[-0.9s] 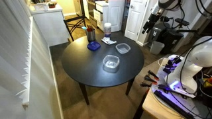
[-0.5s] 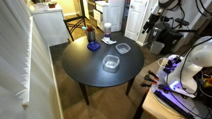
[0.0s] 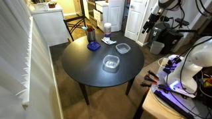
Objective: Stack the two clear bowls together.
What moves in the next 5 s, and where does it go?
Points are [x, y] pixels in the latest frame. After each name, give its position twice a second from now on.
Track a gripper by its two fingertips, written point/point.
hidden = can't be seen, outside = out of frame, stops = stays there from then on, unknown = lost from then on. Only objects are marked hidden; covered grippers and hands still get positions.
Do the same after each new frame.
gripper: [147, 33]/[143, 33] [142, 28]/[137, 29] [134, 31]/[130, 33] [131, 35]/[127, 37] [131, 35]/[127, 37] [129, 36]/[125, 38] [124, 39]/[120, 41] [122, 40]/[118, 42] [121, 42]/[117, 44] [119, 45]/[115, 47] [117, 48]/[114, 49]

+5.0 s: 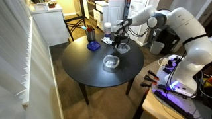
clear plastic bowl: [123, 48] [120, 48] [118, 47] [116, 47] [117, 51] [119, 54] [118, 56] [115, 58] [113, 60] [112, 62] [111, 63]
gripper: [117, 48]/[114, 49] [116, 48]/[115, 48] [114, 44]/[114, 44] [111, 47]/[111, 48] [110, 54]/[109, 54] [113, 54]/[112, 55] [112, 56]/[111, 56] [107, 58]/[107, 58] [106, 60]/[106, 61] [108, 59]/[105, 61] [113, 56]/[108, 61]

